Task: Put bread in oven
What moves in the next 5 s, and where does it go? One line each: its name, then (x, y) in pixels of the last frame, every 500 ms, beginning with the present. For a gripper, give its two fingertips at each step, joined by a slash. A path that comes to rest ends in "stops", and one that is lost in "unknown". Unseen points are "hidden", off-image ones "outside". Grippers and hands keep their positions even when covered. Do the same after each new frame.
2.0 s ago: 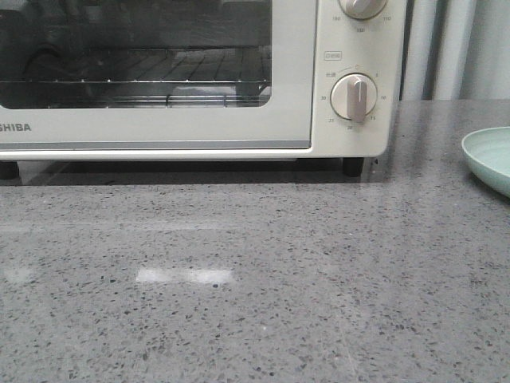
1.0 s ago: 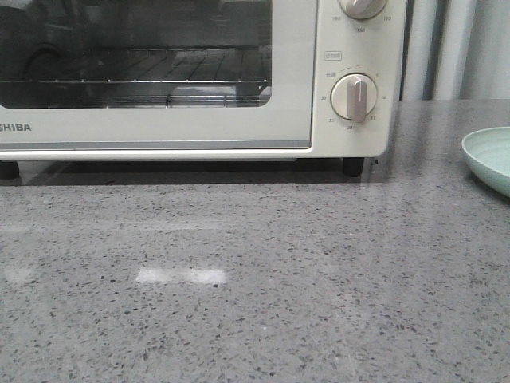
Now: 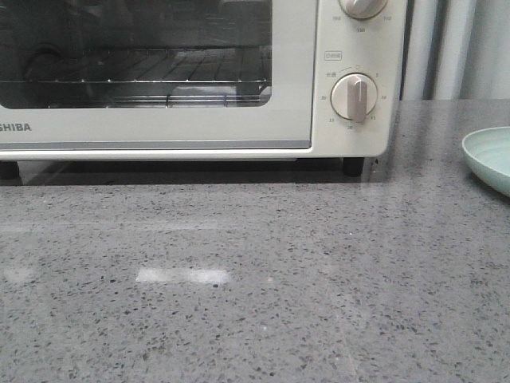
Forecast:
oven door with glass window: (155, 74) (155, 74) (155, 74) (155, 74) (155, 74) (157, 74) (160, 74) (162, 171) (162, 215) stops

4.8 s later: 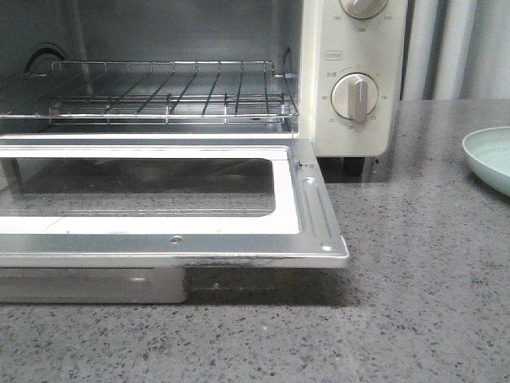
golden croissant: hidden hidden hidden hidden (453, 23) (313, 20) (187, 18) (183, 39) (198, 60) (201, 69) (201, 69)
black robot gripper: outside outside outside outside outside outside outside (202, 32)/(179, 24) (181, 37)/(184, 26) (146, 26)/(160, 15) outside

